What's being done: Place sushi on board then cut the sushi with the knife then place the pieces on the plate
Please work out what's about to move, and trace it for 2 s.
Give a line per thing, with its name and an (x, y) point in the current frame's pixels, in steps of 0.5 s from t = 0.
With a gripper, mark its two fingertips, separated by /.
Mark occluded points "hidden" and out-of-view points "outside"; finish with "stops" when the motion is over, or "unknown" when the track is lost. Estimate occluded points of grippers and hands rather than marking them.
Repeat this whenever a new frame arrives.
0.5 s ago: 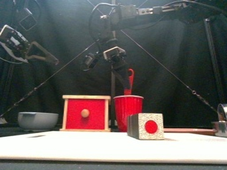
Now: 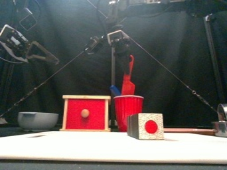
red plastic knife: (128, 88) (127, 64) (126, 47) (128, 57) (129, 66)
left gripper: (59, 61)/(56, 64) (64, 49)/(62, 52) (68, 39)/(67, 43) (73, 40)/(74, 48) (83, 47)/(85, 59)
right gripper: (128, 75)/(126, 73) (133, 52)/(131, 51) (139, 36)/(137, 34) (146, 49)/(144, 46) (150, 60)/(149, 57)

